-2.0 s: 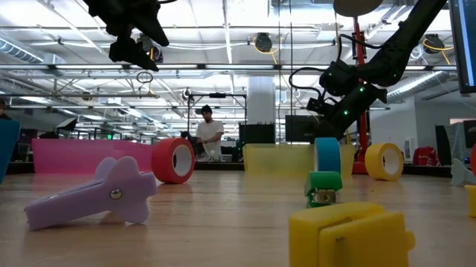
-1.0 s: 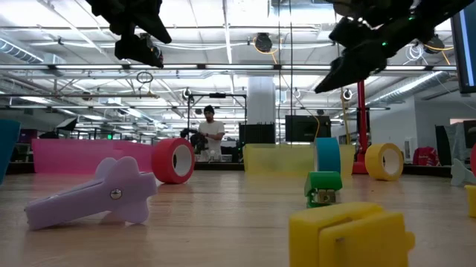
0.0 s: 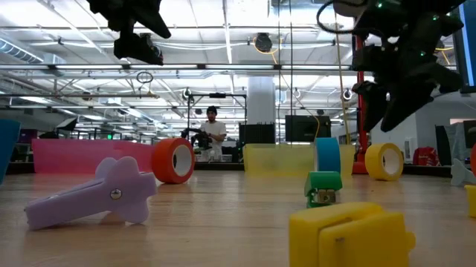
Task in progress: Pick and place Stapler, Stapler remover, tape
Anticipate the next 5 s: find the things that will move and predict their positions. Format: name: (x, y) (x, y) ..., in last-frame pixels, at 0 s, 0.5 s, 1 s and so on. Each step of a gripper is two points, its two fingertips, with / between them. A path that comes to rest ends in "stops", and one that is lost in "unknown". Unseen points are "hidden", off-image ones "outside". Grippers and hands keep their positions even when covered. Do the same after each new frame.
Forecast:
yellow tape roll: (384, 162) (384, 162) (384, 162) (377, 152) (318, 81) (269, 21) (252, 39) (250, 42) (239, 58) (228, 74) (165, 90)
robot's left gripper: (163, 65)/(171, 39) (163, 63)/(170, 36) (163, 63)/(170, 37) (161, 64)/(172, 35) (183, 41)/(192, 6) (201, 47)/(213, 19) (227, 57)/(241, 29) (238, 58)/(254, 30) (248, 50)/(252, 42) (234, 76)/(238, 69) (151, 94)/(158, 93)
robot's right gripper: (381, 133)/(367, 133) (386, 145)/(370, 144) (390, 164)/(375, 161) (383, 157)/(376, 155) (311, 73)/(308, 77) (264, 9)/(263, 18) (249, 38)/(249, 45) (249, 38)/(248, 45) (250, 37)/(248, 45) (250, 31)/(247, 50) (248, 39)/(247, 55)

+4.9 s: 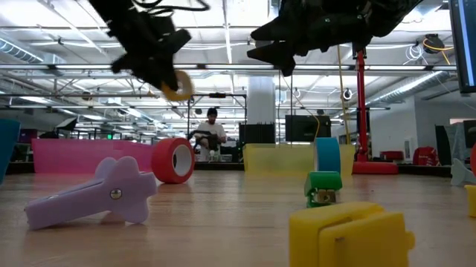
yellow tape roll: (177, 86) (119, 106) (127, 123) hidden hidden hidden hidden hidden hidden hidden hidden
robot's left gripper: (171, 92)/(178, 91) (112, 110)/(121, 110) (124, 127)/(131, 126) (118, 142)/(126, 142) (121, 154)/(129, 153) (125, 153)/(132, 151) (124, 154)/(131, 152) (122, 156)/(131, 155) (114, 156)/(127, 156) (113, 156)/(128, 155) (118, 156)/(125, 156)
robot's right gripper: (248, 38)/(247, 54) (248, 45)/(248, 60) (248, 47)/(249, 61) stops

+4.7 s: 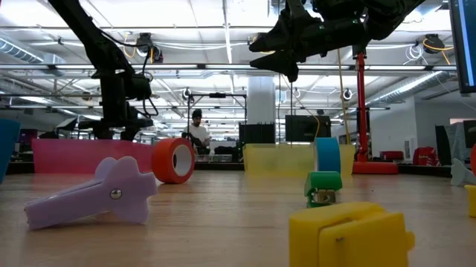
robot's left gripper: (113, 156)/(128, 155) (122, 156)/(129, 155) (124, 155)/(132, 153) (121, 159)/(129, 158) (131, 157)/(138, 154) (135, 156)/(141, 154) (129, 148)/(136, 145) (129, 153)/(136, 150) (133, 155)/(140, 152) stops

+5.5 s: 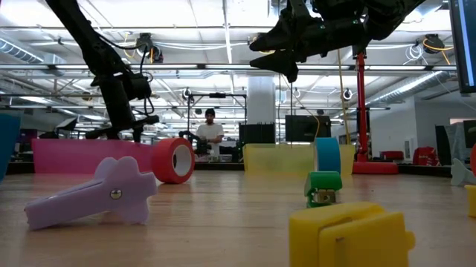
robot's left gripper: (133, 158)/(140, 155) (121, 160)/(132, 159) (124, 158)/(138, 154) (127, 143)/(148, 135) (134, 142)/(155, 136) (152, 138)/(173, 125) (163, 115)/(180, 98) (159, 132)/(184, 120) (161, 149)/(193, 143) (147, 169)/(174, 168) (167, 175)/(177, 174)

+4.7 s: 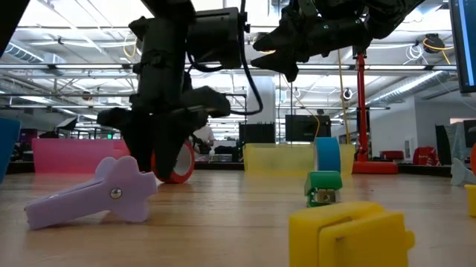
red tape roll: (173, 160) (177, 147) (168, 124) (119, 79) (105, 98) (103, 126) (97, 139) hidden hidden hidden hidden
robot's left gripper: (150, 181)/(164, 181) (164, 175)/(175, 174) (151, 136)/(161, 135) (102, 90)/(112, 93) (85, 108)/(93, 112) (81, 133)/(89, 138) (80, 142)/(89, 148) (82, 144)/(98, 153) (102, 123)/(121, 128) (172, 105)/(190, 98) (222, 69)/(237, 53)
robot's right gripper: (251, 48)/(250, 63) (251, 48)/(250, 63) (251, 48)/(250, 63) (251, 48)/(250, 62) (251, 47)/(250, 62) (251, 47)/(250, 62) (251, 47)/(250, 62) (251, 47)/(250, 62) (251, 47)/(250, 62) (256, 59)/(256, 73) (309, 75)/(304, 88)

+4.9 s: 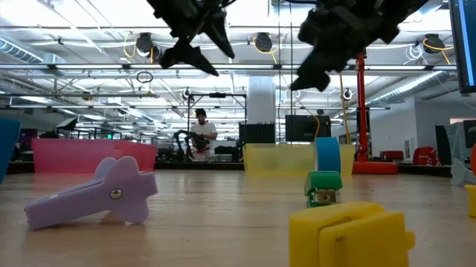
robot's left gripper: (219, 74)/(234, 58) (224, 62)/(239, 45) (228, 58)/(242, 43) (234, 88)/(244, 70) (232, 91)/(239, 71) (233, 89)/(237, 69) stops
robot's right gripper: (295, 75)/(292, 88) (382, 70)/(374, 89) (442, 33)/(431, 63) (397, 25)/(392, 53) (457, 44)/(457, 74) outside outside outside outside outside outside

